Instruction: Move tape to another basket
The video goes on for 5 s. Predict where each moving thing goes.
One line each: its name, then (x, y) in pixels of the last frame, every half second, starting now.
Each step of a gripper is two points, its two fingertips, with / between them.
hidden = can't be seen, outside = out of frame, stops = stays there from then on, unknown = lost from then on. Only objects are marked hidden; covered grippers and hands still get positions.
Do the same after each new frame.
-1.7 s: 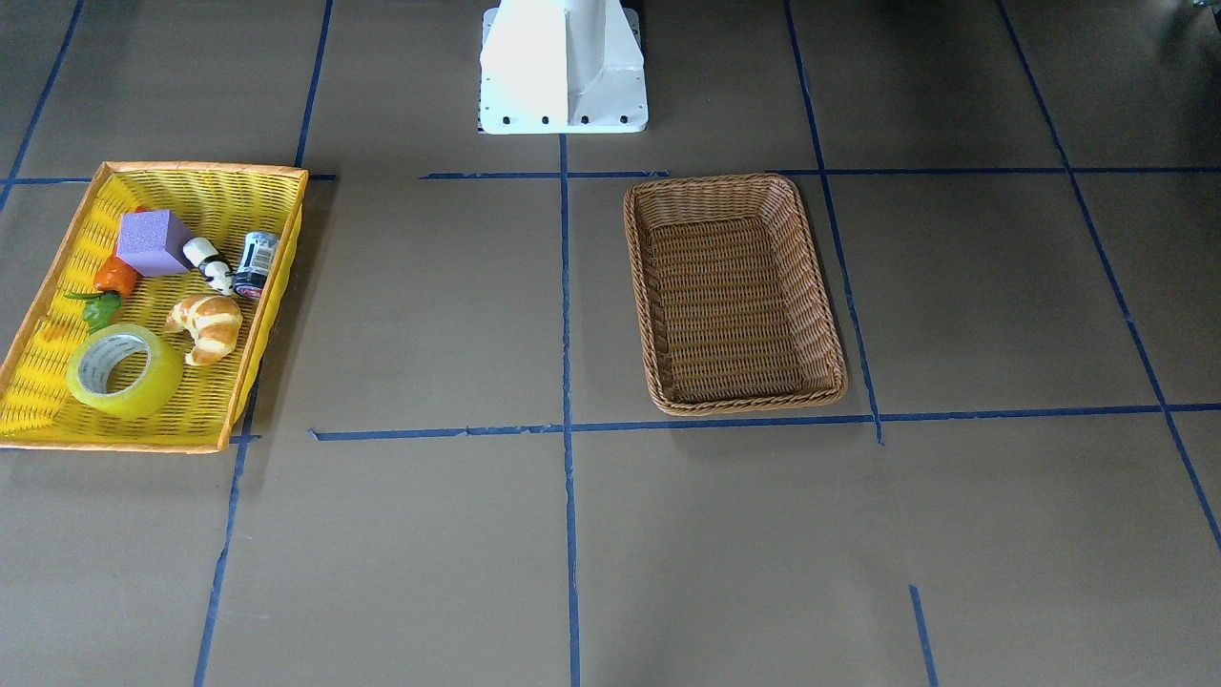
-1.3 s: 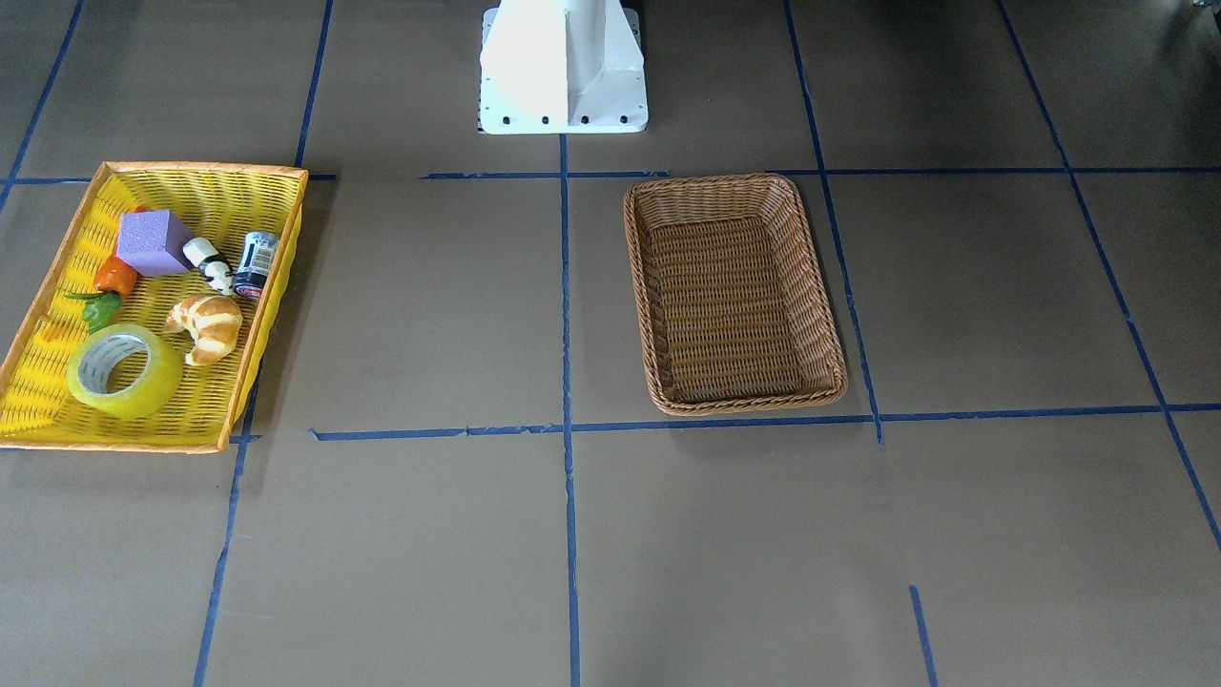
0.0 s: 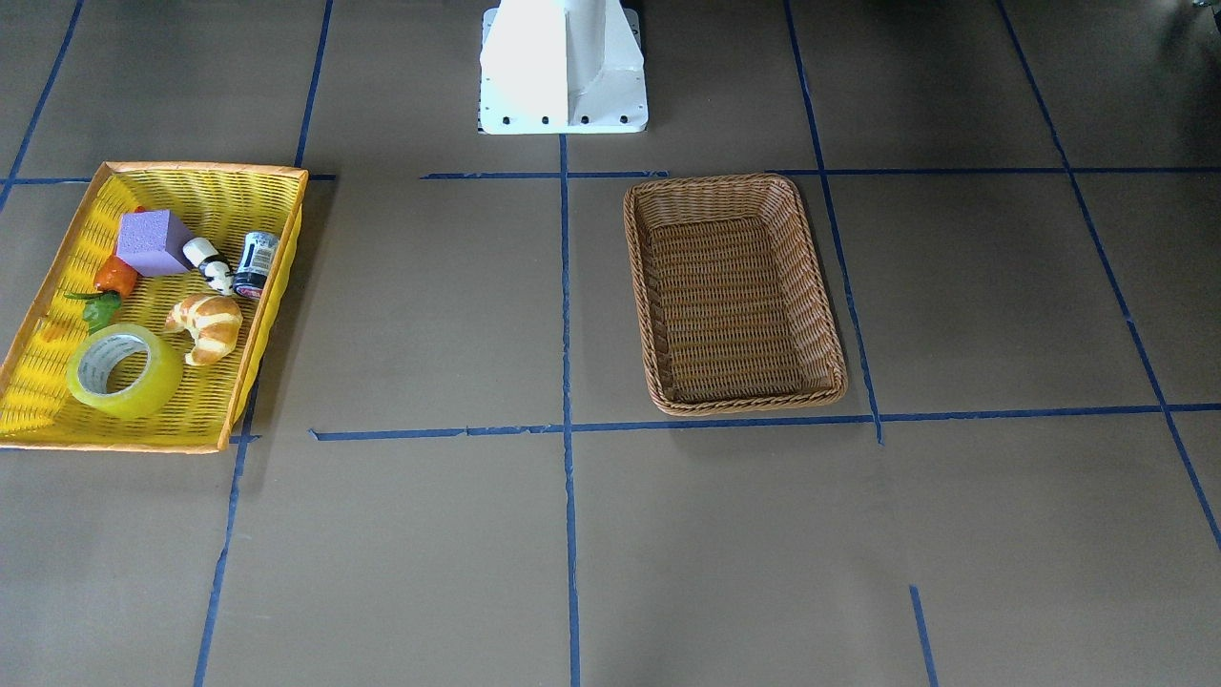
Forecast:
yellow tape roll: (126, 372) (126, 372) (126, 372) (126, 372) (127, 371) (131, 369) (143, 363) (183, 351) (239, 325) (350, 252) (461, 179)
robot's left gripper: outside outside outside outside outside outside outside outside outside (1187, 255)/(1129, 238) (1062, 249)/(1019, 229)
robot's right gripper: outside (43, 326)/outside (105, 345)/(27, 347) (124, 372)/(52, 374) (135, 374)/(68, 375) (126, 373)/(86, 374) (111, 371)/(96, 371) (121, 359)/(107, 360) (221, 337)/(210, 338) (350, 286)/(341, 288) (488, 207)/(482, 212)

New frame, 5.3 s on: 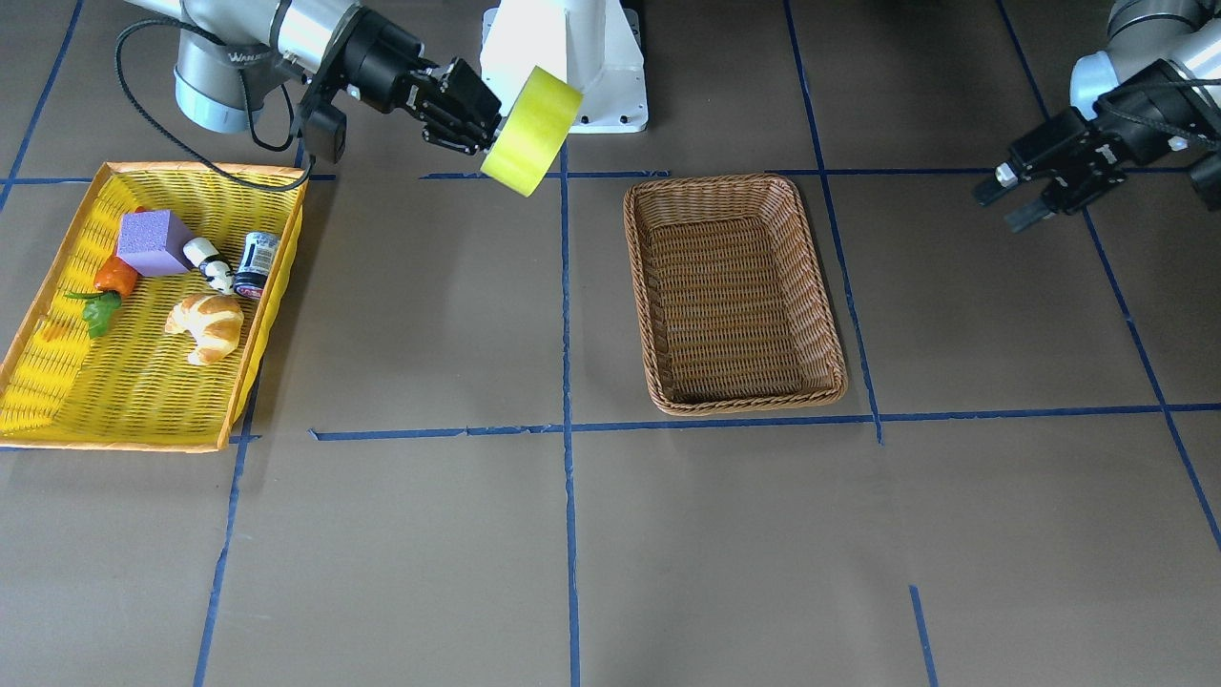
yellow tape roll: (532, 132) (557, 87) (581, 43) (603, 4) (604, 4) (604, 4) (605, 4) (607, 4) (619, 5) (640, 7) (660, 35)
robot's left gripper: (1008, 227)/(975, 202) (875, 184)/(865, 151) (769, 72)/(768, 25) (692, 8)/outside outside outside outside outside outside outside outside
robot's right gripper: (527, 152)/(523, 159) (564, 78)/(560, 87) (586, 17)/(582, 28) outside outside outside outside outside outside/(593, 12) outside/(583, 18) outside/(560, 50)

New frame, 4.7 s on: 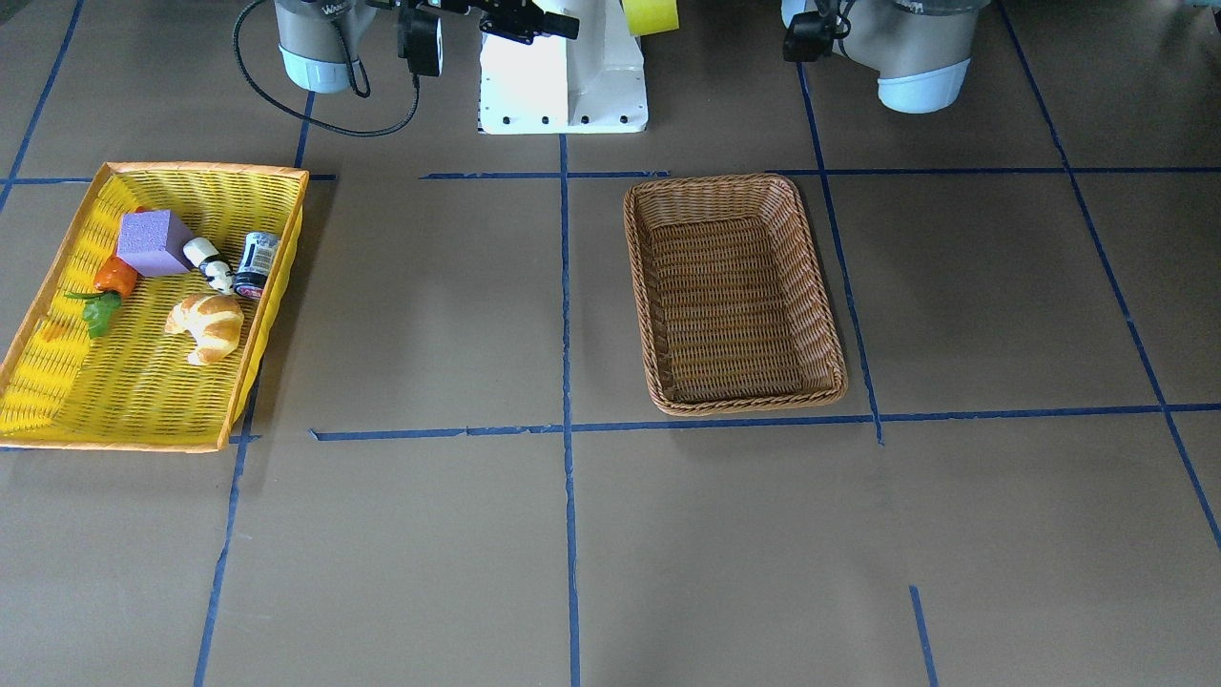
yellow tape roll: (651, 8) (670, 62) (689, 117) (704, 171) (718, 225) (726, 267) (725, 286) stops
robot's left gripper: outside (642, 33)/(642, 33) (652, 115)/(651, 114) (667, 187)/(667, 187) (676, 230)/(676, 230) (704, 275)/(692, 276) (761, 284)/(698, 289) (863, 290)/(792, 289) (1059, 294)/(984, 285) (1209, 285)/(1137, 275) outside
robot's right gripper: outside/(577, 25) (549, 52)/(521, 98) (433, 193)/(380, 221) (281, 292)/(204, 303) (134, 317)/(37, 328) (56, 317)/outside (18, 317)/outside outside outside outside outside

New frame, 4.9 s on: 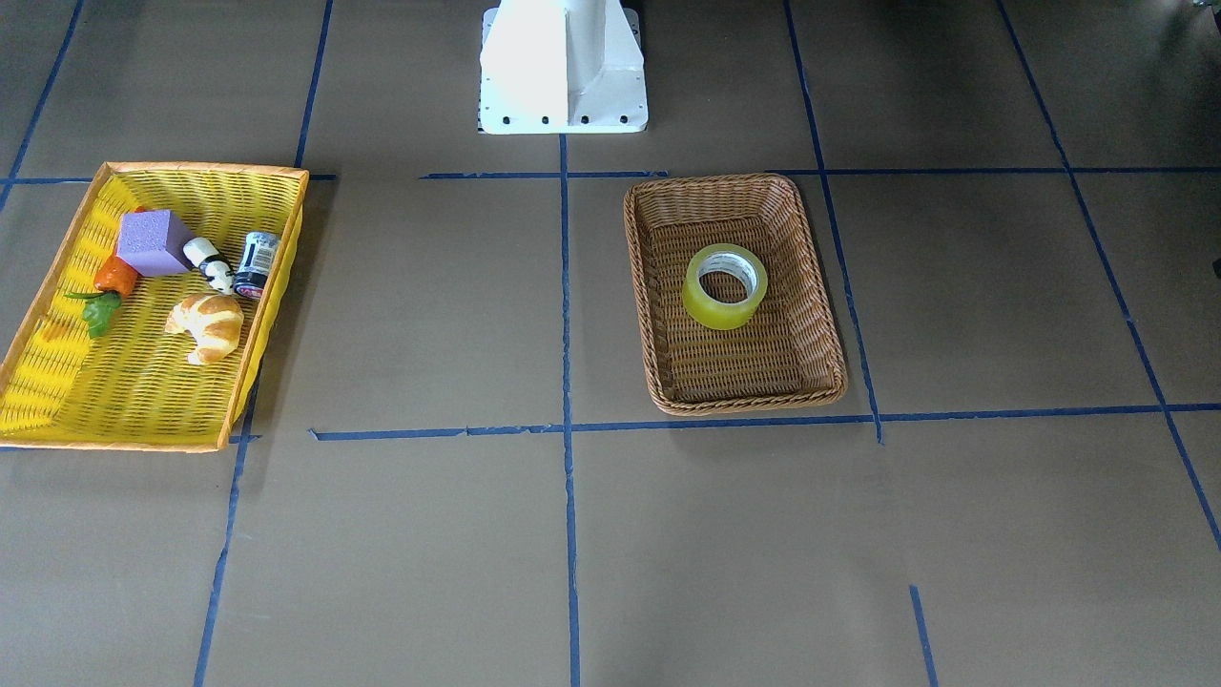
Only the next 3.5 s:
robot's left gripper: outside/(1217, 272) outside outside outside stops

